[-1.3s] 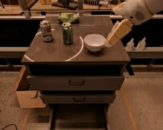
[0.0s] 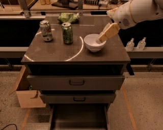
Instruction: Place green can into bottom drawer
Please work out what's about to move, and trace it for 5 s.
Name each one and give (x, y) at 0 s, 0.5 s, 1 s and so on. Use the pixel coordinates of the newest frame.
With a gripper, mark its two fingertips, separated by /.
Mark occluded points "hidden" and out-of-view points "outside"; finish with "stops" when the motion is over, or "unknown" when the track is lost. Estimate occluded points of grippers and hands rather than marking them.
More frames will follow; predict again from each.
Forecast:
green can: (67, 33) (67, 33) (67, 33) (67, 33) (67, 33) (67, 33) (69, 30) (75, 28) (80, 30) (83, 35) (84, 39)
robot gripper: (98, 42)/(107, 12) (89, 40)/(101, 16) (79, 36)/(93, 16) (70, 35)/(84, 17) (65, 36)/(77, 19) (62, 36)/(70, 23) (64, 31)/(69, 23) (70, 28)/(75, 19) (75, 31)/(80, 20) (80, 37)/(84, 23) (81, 42)/(85, 26)

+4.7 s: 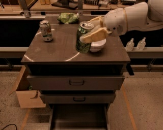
green can: (84, 37) (84, 40) (79, 50) (72, 69) (68, 88) (69, 96) (72, 100) (77, 104) (81, 110) (83, 113) (84, 114)
robot gripper: (81, 39)/(86, 24) (81, 43)/(85, 27) (76, 53)/(80, 37) (69, 73)/(72, 56) (63, 93)/(67, 76) (64, 102)/(67, 84) (68, 107)/(70, 90) (73, 111)/(74, 94) (78, 118)/(77, 101) (80, 120)/(80, 105) (81, 120)/(81, 106)

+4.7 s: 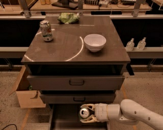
green can: (84, 114) (84, 113) (84, 112) (83, 112) (81, 113) (81, 115) (80, 116) (81, 117) (82, 117) (81, 118) (84, 120)
robot gripper: (81, 121)/(81, 107) (81, 120)/(81, 106) (81, 119)/(81, 105) (80, 118)/(80, 106) (78, 119)/(79, 108) (78, 120)/(79, 109) (78, 121)/(78, 110) (79, 122)/(80, 112) (79, 122)/(80, 113) (79, 123)/(80, 113) (81, 127)/(83, 111)

